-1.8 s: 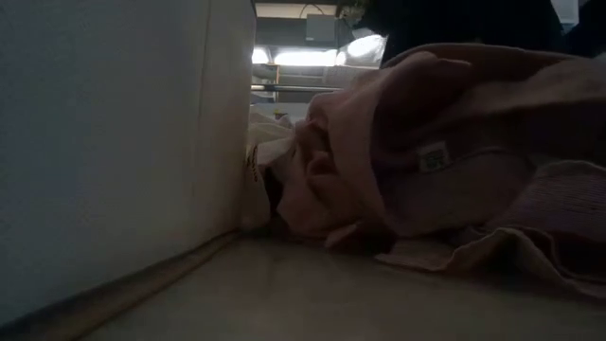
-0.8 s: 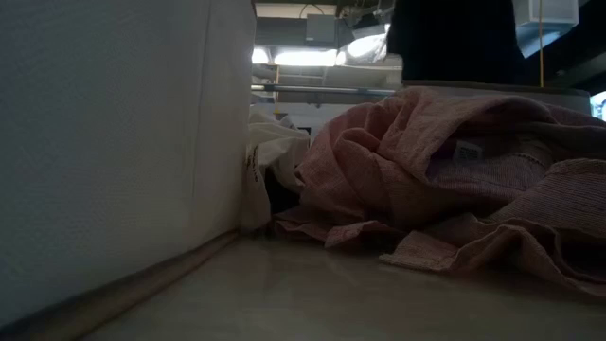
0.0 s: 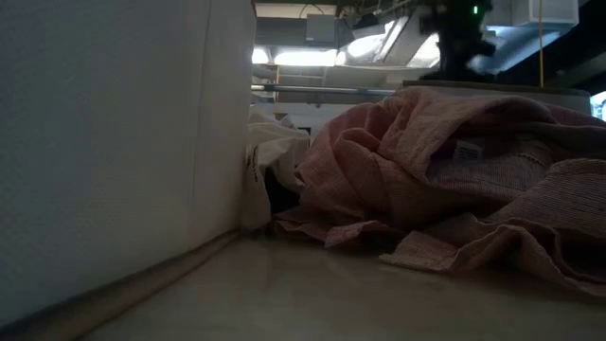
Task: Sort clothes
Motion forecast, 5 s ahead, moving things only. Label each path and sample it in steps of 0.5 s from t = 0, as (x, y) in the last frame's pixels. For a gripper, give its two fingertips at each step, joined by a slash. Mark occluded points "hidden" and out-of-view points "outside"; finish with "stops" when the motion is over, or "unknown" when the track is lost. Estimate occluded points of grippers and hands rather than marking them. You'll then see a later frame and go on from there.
pink striped shirt: (454, 186) (454, 186) (454, 186) (454, 186) (454, 186) (454, 190) (454, 198) (454, 205) (457, 206) (461, 201) (457, 171)
black robot gripper: (445, 106)/(453, 108) (443, 152)/(453, 153) (432, 175)/(464, 180) (433, 146)/(462, 151) (421, 81)/(440, 81) (411, 83)/(434, 82) (409, 138)/(446, 141) (408, 194)/(459, 199) (418, 204)/(460, 210) (436, 185)/(454, 188) (448, 90)/(460, 92)

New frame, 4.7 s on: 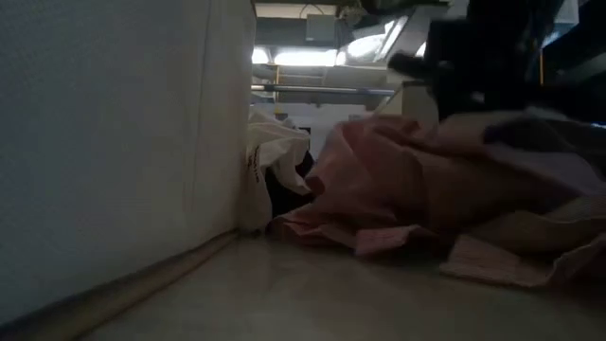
pink striped shirt: (464, 194) (453, 156) (403, 134) (431, 86) (449, 56) (454, 55) (461, 83) (468, 116) (468, 127) stops
black robot gripper: (445, 169)/(457, 170) (450, 38)/(461, 40) outside outside outside (445, 11)/(454, 13) (437, 71)/(447, 73) (426, 144)/(440, 146) (417, 173)/(447, 178) (418, 154)/(443, 160) (423, 83)/(431, 93)

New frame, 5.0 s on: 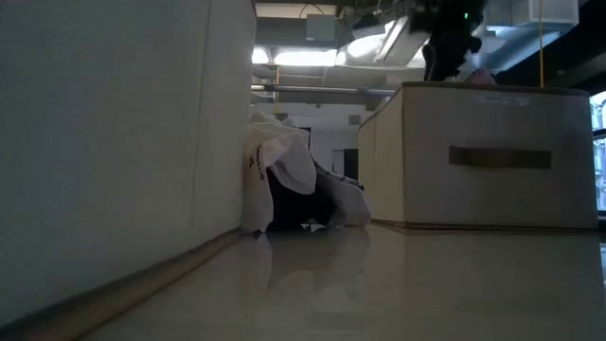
gray sock with dark toe: (309, 159) (309, 159) (309, 159) (309, 159) (309, 159) (305, 142) (289, 87) hidden hidden hidden hidden
black robot gripper: (423, 83)/(431, 93) (370, 60)/(380, 63) (333, 83)/(341, 90) (308, 120)/(313, 129) (293, 134)/(299, 144) (294, 112)/(299, 118) (280, 51)/(285, 55) outside outside outside outside

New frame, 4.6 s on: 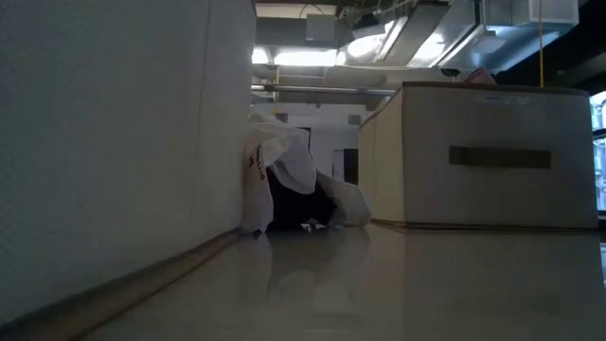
black robot gripper: outside outside (341, 139)/(351, 154) (338, 162)/(346, 180) (337, 176)/(340, 190) (337, 175)/(340, 179) outside outside outside outside outside

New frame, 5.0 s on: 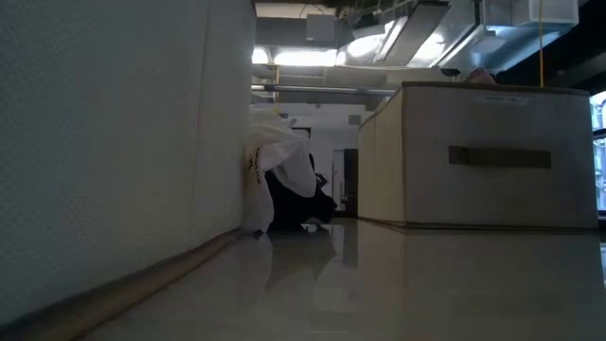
cream sock: (266, 135) (266, 135) (266, 135) (266, 135) (266, 135) (268, 157) (279, 140) (276, 98) (273, 57) (271, 17) hidden
white sock with black lettering: (276, 177) (276, 177) (276, 177) (276, 177) (276, 177) (279, 194) stops
black robot gripper: outside outside (325, 90)/(337, 104) (297, 103)/(310, 116) (259, 133)/(274, 140) (276, 160)/(285, 165) (287, 132)/(292, 135) outside outside outside outside

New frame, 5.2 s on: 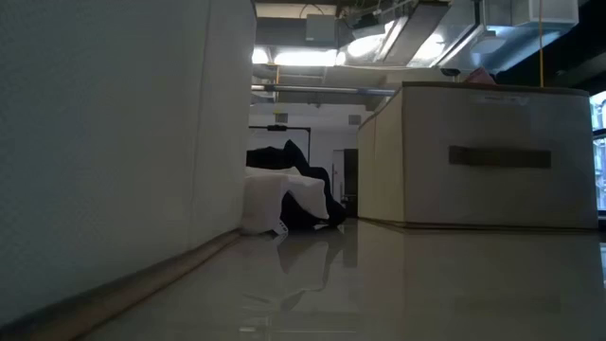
white sock with black lettering: (279, 198) (279, 198) (279, 198) (279, 198) (279, 198) (278, 193) (283, 168) (301, 70) (313, 11) (341, 25) (380, 84)
black garment: (292, 191) (292, 191) (292, 191) (292, 191) (292, 191) (292, 188) (294, 179) (303, 149) (312, 128) (319, 133) (331, 161)
black robot gripper: outside outside outside outside (278, 159)/(291, 190) (281, 152)/(295, 175) (290, 126)/(305, 141) (311, 65)/(322, 74) outside outside outside

